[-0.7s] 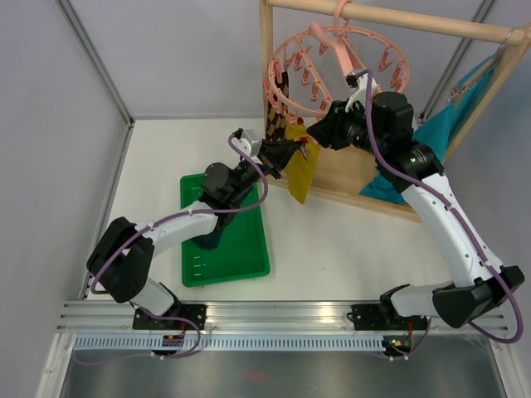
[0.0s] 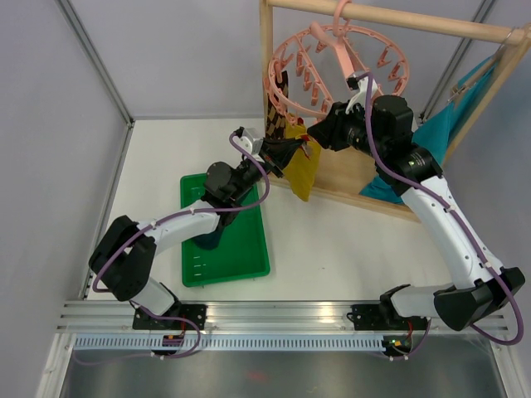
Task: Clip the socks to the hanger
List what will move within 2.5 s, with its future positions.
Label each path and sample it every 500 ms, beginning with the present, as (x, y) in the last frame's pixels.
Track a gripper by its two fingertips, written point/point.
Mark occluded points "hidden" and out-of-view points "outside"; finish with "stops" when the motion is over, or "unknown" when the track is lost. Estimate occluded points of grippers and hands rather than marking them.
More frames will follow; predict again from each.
yellow sock: (303, 166) (301, 166) (305, 167) (316, 168) (317, 161) (316, 163)
robot's left gripper: (302, 138)/(302, 138) (303, 136)/(303, 136) (304, 137)/(304, 137) (294, 143)/(307, 154) (239, 161)/(259, 168) (222, 177)/(250, 187)
robot's right gripper: (310, 129)/(315, 128) (311, 129)/(316, 127) (306, 130)/(323, 125) (310, 132)/(337, 126) (331, 161)/(359, 155) (335, 172)/(363, 169)

